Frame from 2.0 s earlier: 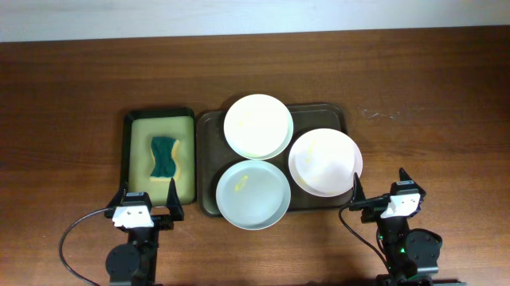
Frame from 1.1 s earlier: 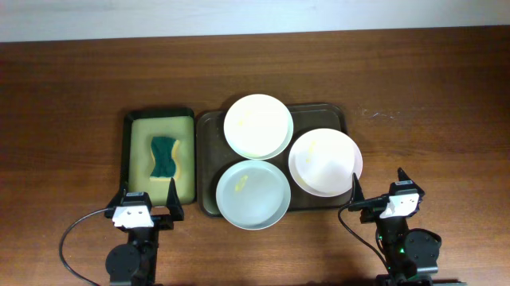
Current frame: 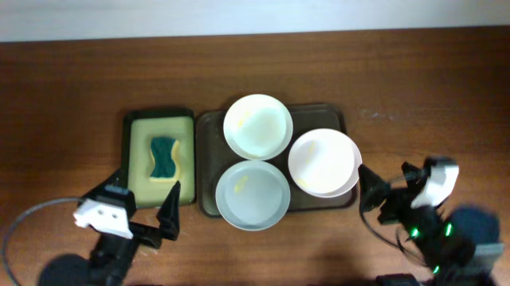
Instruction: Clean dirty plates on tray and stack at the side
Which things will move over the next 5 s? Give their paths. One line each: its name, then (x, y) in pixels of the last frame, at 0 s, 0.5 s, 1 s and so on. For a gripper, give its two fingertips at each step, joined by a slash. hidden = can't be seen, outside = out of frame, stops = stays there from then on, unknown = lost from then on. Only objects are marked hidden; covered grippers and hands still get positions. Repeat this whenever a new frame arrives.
white plate: (258, 126) (258, 126) (257, 131) (256, 134) stops
light blue plate: (253, 195) (253, 195) (253, 200) (253, 207) (253, 214) stops
green and yellow sponge: (165, 158) (165, 158) (165, 158) (165, 158) (165, 158) (165, 158) (165, 157) (162, 150) (151, 125) (167, 129) (232, 115)
robot's left gripper: (125, 169)/(176, 181) (141, 148)/(167, 145) (142, 151)/(162, 146) (143, 155)/(164, 149) (147, 170)/(171, 163) (158, 167)/(171, 164) (158, 159)/(172, 154) (165, 153)/(165, 153) (145, 120)/(145, 120) (150, 133)/(150, 133) (243, 117)/(243, 117)
robot's right gripper: (362, 165)/(402, 162) (298, 124)/(312, 123) (287, 124)/(289, 124) (290, 137)/(294, 137) (287, 132)/(287, 132) (287, 131)/(287, 131) (285, 134)/(291, 133) (287, 133)/(288, 133) stops

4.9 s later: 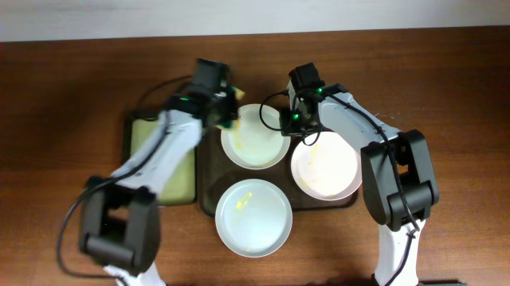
white plate: (255, 137) (256, 138) (257, 134) (254, 129) (230, 114) (163, 99) (162, 118) (291, 86) (379, 123) (393, 135) (393, 135)
green and yellow sponge: (230, 110) (237, 137) (252, 124) (195, 124) (125, 133) hidden hidden hidden hidden hidden hidden
robot's left gripper: (226, 105)/(226, 105) (236, 133)/(236, 133) (259, 141)/(259, 141) (164, 99)/(164, 99) (102, 126)/(102, 126) (57, 154)/(57, 154) (55, 155)/(55, 155) (58, 153)/(58, 153) (69, 151)/(69, 151) (71, 155)/(71, 155) (74, 153)/(74, 153)
robot's right gripper: (287, 130)/(287, 130) (287, 129)/(287, 129) (291, 128)/(291, 128) (285, 128)/(295, 128) (267, 92)/(267, 92) (175, 87)/(176, 87) (162, 90)/(162, 90) (291, 74)/(291, 74) (425, 138)/(432, 143) (364, 130)/(367, 131) (281, 221)/(300, 222)

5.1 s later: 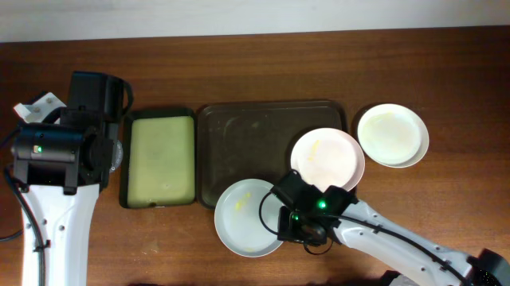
light blue plate: (253, 218) (247, 216) (256, 137) (249, 143) (246, 146) (260, 133) (261, 133) (251, 135) (246, 139) stops
green and yellow sponge: hidden hidden (104, 156) (105, 156) (105, 156) (105, 156) (112, 152) (134, 143) (200, 123) (214, 124) (215, 130)
robot's left gripper: (74, 153)/(74, 153) (74, 153)/(74, 153) (77, 153)/(77, 153) (83, 151)/(83, 151) (84, 153)/(84, 153) (84, 153)/(84, 153) (95, 147)/(95, 147) (132, 132)/(132, 132) (202, 119)/(202, 119) (215, 119)/(215, 119) (216, 126)/(216, 126)
robot's right gripper: (281, 231)/(298, 233) (282, 229)/(282, 229) (289, 137)/(289, 137) (283, 125)/(289, 125) (277, 159)/(279, 159) (286, 130)/(300, 128) (291, 128)/(299, 127) (281, 135)/(285, 135) (281, 140)/(281, 140) (283, 132)/(290, 133) (277, 135)/(280, 135)

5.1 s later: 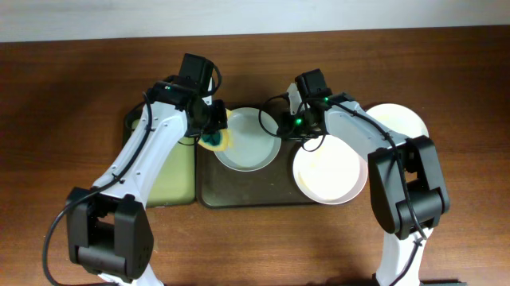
light blue plate: (247, 139) (246, 140) (245, 141) (249, 136) (251, 135) (256, 134) (257, 133) (257, 134) (257, 131) (254, 121) (170, 110)
green and yellow sponge: (215, 130) (216, 131) (221, 133) (232, 133) (235, 135) (255, 135) (234, 108) (248, 131) (253, 136) hidden hidden
robot's left gripper: (216, 125)/(216, 125) (216, 126)/(216, 126) (223, 131)/(223, 131) (232, 126)/(232, 126) (235, 130)/(235, 130) (264, 136)/(264, 136) (228, 98)/(228, 98) (243, 125)/(243, 125) (259, 132)/(259, 132) (101, 151)/(101, 151) (86, 153)/(86, 153)
robot's right gripper: (278, 134)/(281, 134) (280, 137)/(281, 137) (278, 139)/(278, 139) (285, 139)/(285, 139) (286, 139)/(286, 139) (292, 138)/(292, 138) (289, 138)/(291, 138) (289, 138)/(289, 138) (285, 138)/(294, 139) (288, 115)/(288, 115) (192, 108)/(192, 108)

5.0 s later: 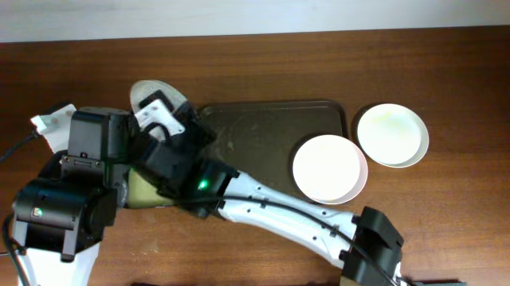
light blue plate: (164, 110) (241, 117) (411, 128) (392, 133) stops
pale pink plate: (330, 169) (330, 169) (330, 169) (330, 169) (330, 169) (301, 152) (285, 152) (269, 153) (268, 153) (268, 145) (269, 148)
green and yellow sponge: hidden hidden hidden hidden hidden hidden hidden (233, 122) (248, 135) (254, 132) (256, 134)
robot's left gripper: (85, 153)/(85, 153) (85, 153)/(85, 153) (87, 149)/(87, 149) (97, 149)/(97, 149) (107, 147)/(107, 147) (108, 146)/(108, 146) (200, 120)/(200, 120) (236, 118)/(236, 118) (252, 130)/(252, 130) (258, 126)/(258, 126) (267, 145)/(267, 145)
robot's right gripper: (188, 105)/(188, 105) (211, 104)/(212, 104) (445, 139)/(446, 139) (412, 155)/(415, 157) (363, 177)/(371, 179) (304, 142)/(304, 142) (306, 143)/(328, 143) (299, 156)/(303, 156) (301, 160)/(301, 160) stops

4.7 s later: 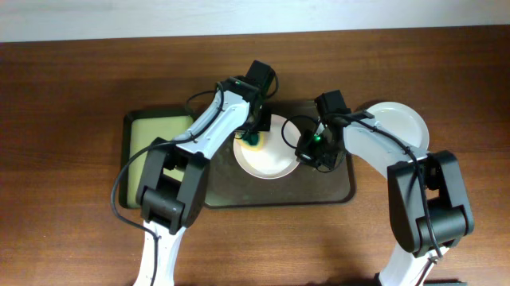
pale pink plate: (268, 146) (269, 149) (270, 150) (270, 150) (270, 150) (268, 154) (232, 145) (195, 135) (176, 129) (161, 128) (197, 131)
green and yellow sponge: (253, 133) (257, 135) (254, 134) (193, 148) (156, 156) (156, 156) (156, 156) (156, 156) (156, 156) hidden (156, 156)
robot's left gripper: (256, 128)/(256, 128) (288, 158)/(288, 158) (270, 162)/(270, 162) (158, 148)/(158, 148) (145, 144)/(172, 138) (109, 108)/(154, 96) (109, 108)/(154, 97) (109, 108)/(154, 97) (37, 135)/(82, 109) stops
robot's right gripper: (299, 160)/(299, 160) (302, 161)/(302, 161) (302, 160)/(302, 160) (297, 157)/(305, 161) (298, 153)/(316, 155) (302, 159)/(307, 159) (293, 117)/(294, 117) (230, 122)/(230, 122) (202, 115)/(202, 115) (178, 110)/(179, 110) (227, 109)/(227, 109)

